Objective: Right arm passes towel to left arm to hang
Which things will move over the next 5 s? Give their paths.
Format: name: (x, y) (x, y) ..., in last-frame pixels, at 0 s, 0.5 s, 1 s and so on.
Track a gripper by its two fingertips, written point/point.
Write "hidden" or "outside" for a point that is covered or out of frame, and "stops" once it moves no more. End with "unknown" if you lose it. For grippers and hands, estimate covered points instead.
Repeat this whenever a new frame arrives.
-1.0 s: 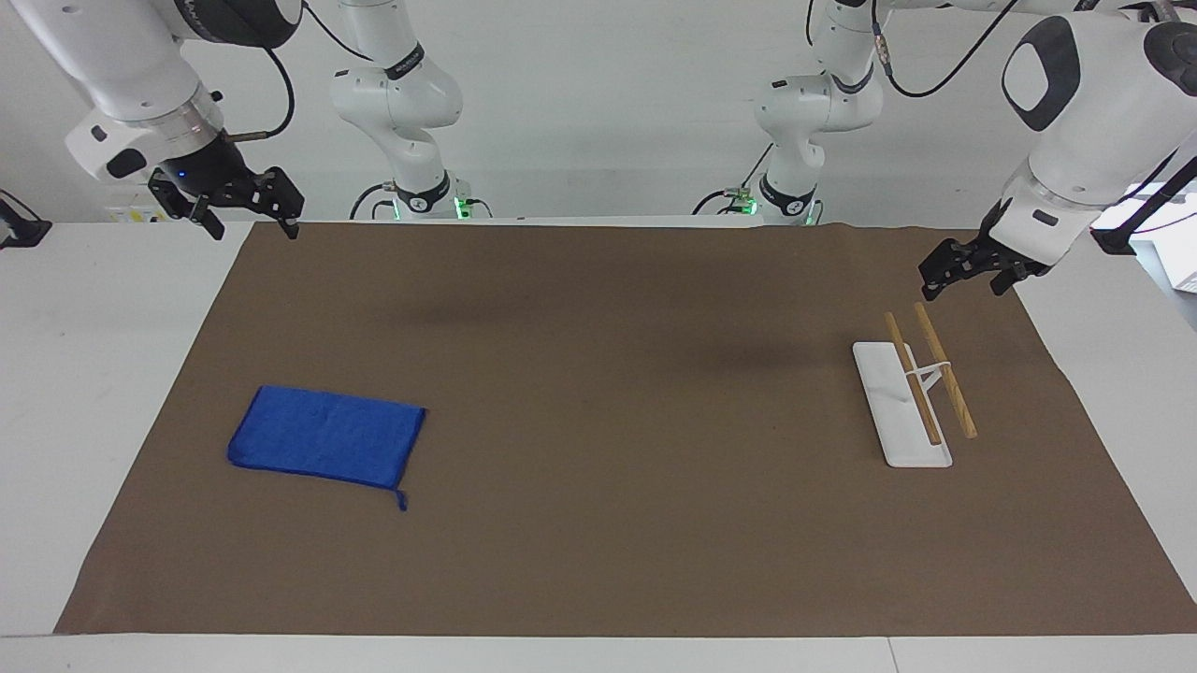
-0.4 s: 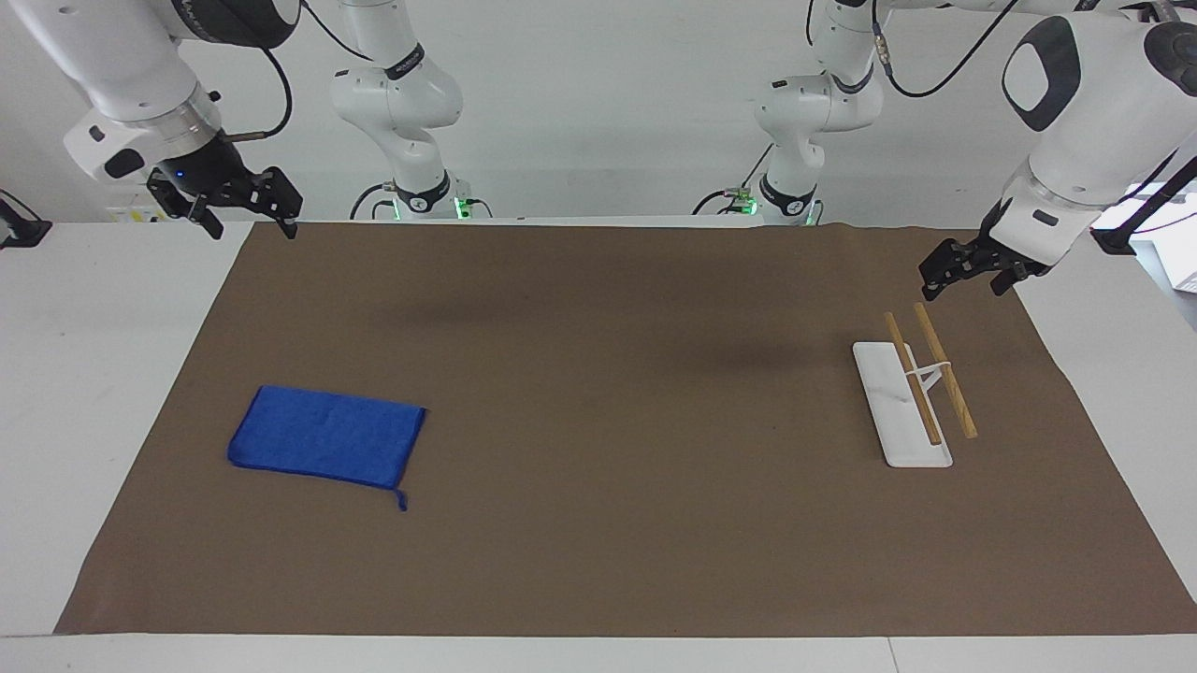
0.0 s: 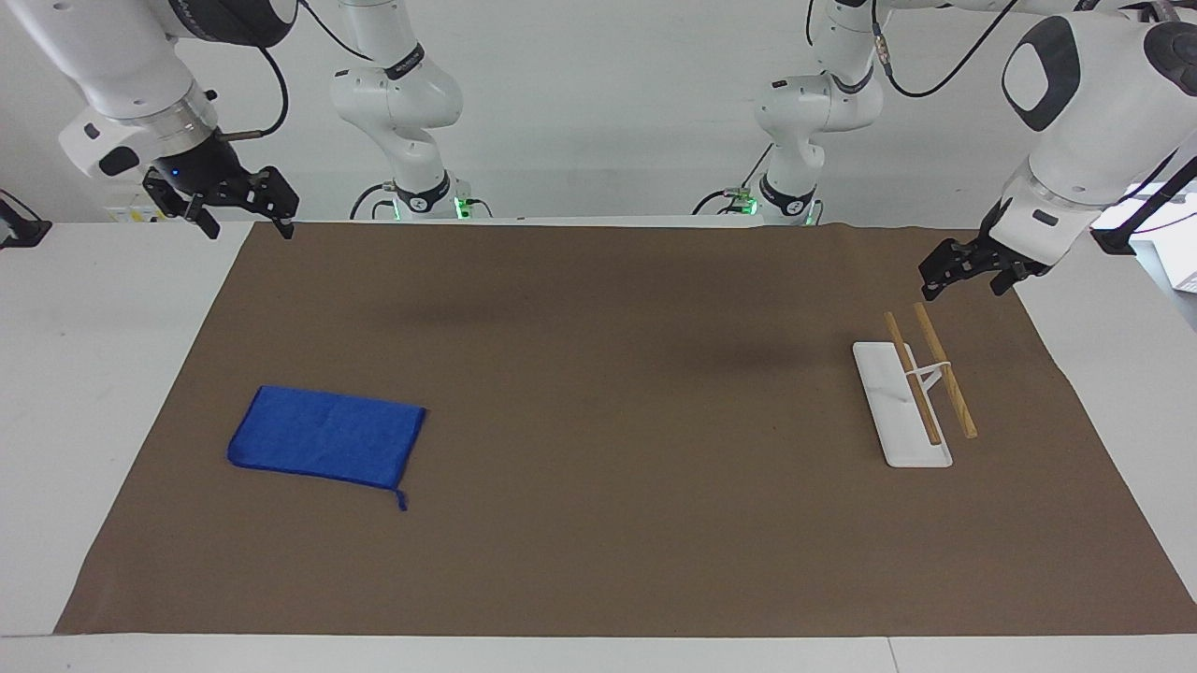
blue towel: (327, 436) (327, 436) (327, 436) (327, 436) (327, 436) (334, 435) (386, 422) (484, 390) (585, 344) (625, 330) (628, 328)
robot's left gripper: (932, 295)/(995, 289) (932, 295)/(995, 289) (932, 295)/(995, 289) (932, 295)/(995, 289) (932, 295)/(995, 289) (932, 295)/(995, 289) (919, 291)/(979, 281) (819, 318)/(856, 284) (754, 359)/(772, 320) (683, 359)/(699, 319) (669, 343)/(684, 304)
robot's right gripper: (217, 235)/(286, 235) (243, 346)/(307, 346) (289, 401)/(338, 401) (301, 405)/(342, 405) (312, 404)/(342, 404) (332, 405)/(335, 405) (366, 383)/(369, 383) (484, 353)/(486, 353) (583, 303)/(585, 303) (628, 287)/(630, 287) (629, 286)/(631, 287)

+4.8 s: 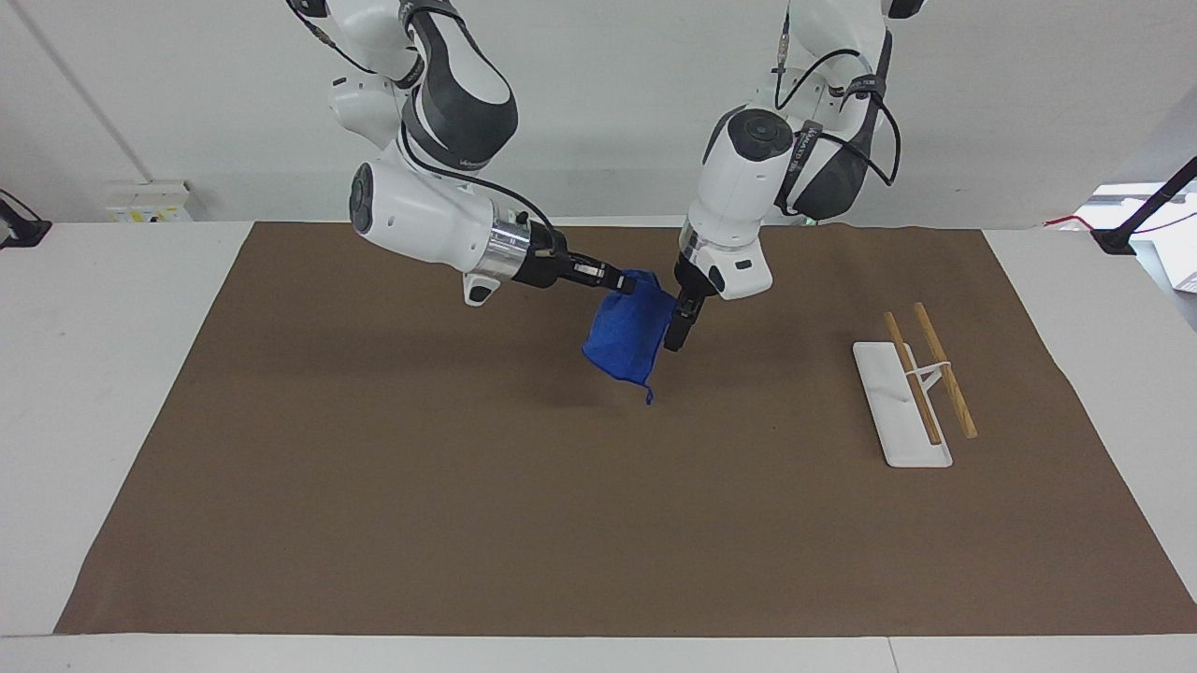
blue towel: (628, 327) (627, 329) (629, 334) (662, 358) (811, 379) (934, 372) (955, 378) (945, 385) (933, 393) (922, 398) (922, 398)
robot's left gripper: (671, 349)/(687, 309) (667, 340)/(677, 303) (675, 327)/(675, 326) (727, 347)/(727, 346) (851, 349)/(852, 348) (1024, 357)/(1024, 356) (1069, 360)/(1069, 359) (1036, 375)/(1037, 374) (1031, 375)/(1034, 372) (1045, 375)/(1064, 351) (1007, 316)/(1052, 290)
robot's right gripper: (629, 286)/(631, 286) (628, 287)/(630, 287) (628, 291)/(630, 291) (612, 300)/(630, 304) (456, 335)/(509, 337) (282, 298)/(344, 305) (215, 211)/(285, 222) (213, 207)/(283, 216) stops

